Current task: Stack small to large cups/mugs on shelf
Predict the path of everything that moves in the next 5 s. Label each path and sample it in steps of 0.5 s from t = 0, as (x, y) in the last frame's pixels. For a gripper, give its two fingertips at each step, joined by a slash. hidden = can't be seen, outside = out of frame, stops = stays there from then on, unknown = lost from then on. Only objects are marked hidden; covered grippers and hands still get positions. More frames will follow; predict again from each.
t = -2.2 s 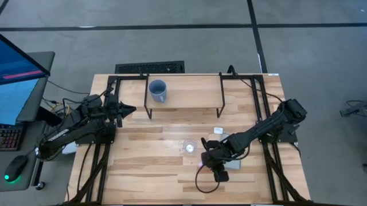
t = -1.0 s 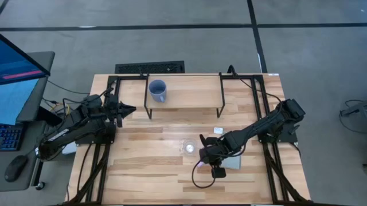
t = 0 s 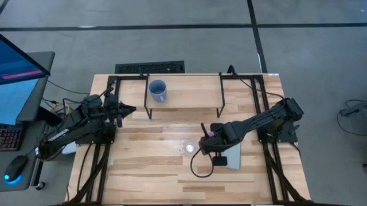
purple mug: (210, 140) (209, 120) (200, 100) (192, 93) (188, 92) (184, 91) (183, 91) stops
robot's right gripper: (213, 147)/(213, 147) (210, 129)/(210, 129) (202, 107)/(202, 106) (193, 98)/(193, 98) (190, 96)/(190, 96) (186, 97)/(186, 96) (186, 97)/(186, 96) (185, 96)/(185, 96) (184, 96)/(184, 95) (183, 98)/(183, 97) (184, 99)/(183, 97)

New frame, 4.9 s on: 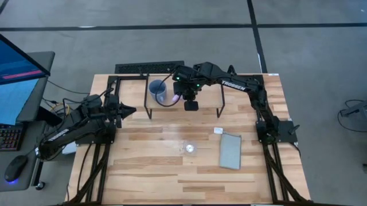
robot's right gripper: (183, 99)/(183, 97) (183, 97)/(182, 94) (182, 95)/(182, 93) (182, 96)/(182, 92) (183, 98)/(182, 89) (184, 90)/(184, 80) (188, 116)/(185, 106) (190, 132)/(189, 125) (192, 137)/(191, 130) (190, 143)/(189, 137) (190, 142)/(189, 136)

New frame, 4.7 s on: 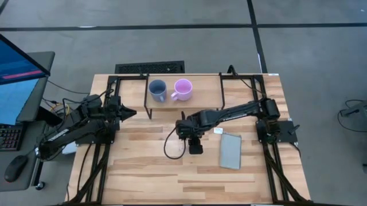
clear glass mug: (189, 148) (188, 145) (188, 145) (188, 145) (188, 145) (188, 145) (187, 146) (187, 143) (189, 135) (190, 128) (195, 116)
robot's right gripper: (191, 144)/(190, 138) (190, 141)/(189, 135) (189, 141)/(189, 136) (189, 141)/(189, 137) (189, 143)/(189, 138) (189, 144)/(188, 140) (189, 148)/(188, 144) (188, 147)/(188, 147) (190, 143)/(190, 143) (192, 131)/(192, 131) (198, 103)/(198, 103)

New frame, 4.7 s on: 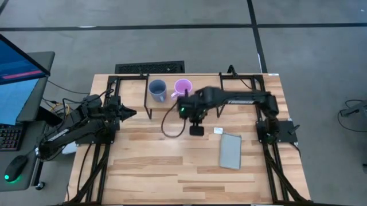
clear glass mug: (191, 125) (197, 111) (204, 97) (208, 89) stops
robot's right gripper: (192, 122)/(192, 122) (205, 93)/(205, 93) (209, 84)/(209, 84) (212, 81)/(212, 81) (208, 83)/(208, 83) (208, 83)/(209, 82) (208, 84)/(209, 81) (205, 81)/(207, 74) (203, 79)/(205, 70) (204, 86)/(205, 76) (211, 88)/(213, 78)

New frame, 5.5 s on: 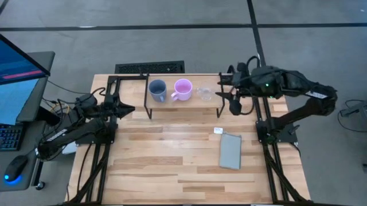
robot's left gripper: (135, 108)/(135, 109) (134, 102)/(134, 103) (134, 103)/(134, 104) (134, 100)/(134, 101) (137, 103)/(137, 103) stops
robot's right gripper: (215, 93)/(218, 83) (220, 101)/(223, 92) (222, 104)/(225, 96) (227, 103)/(230, 96) (229, 105)/(232, 98) stops

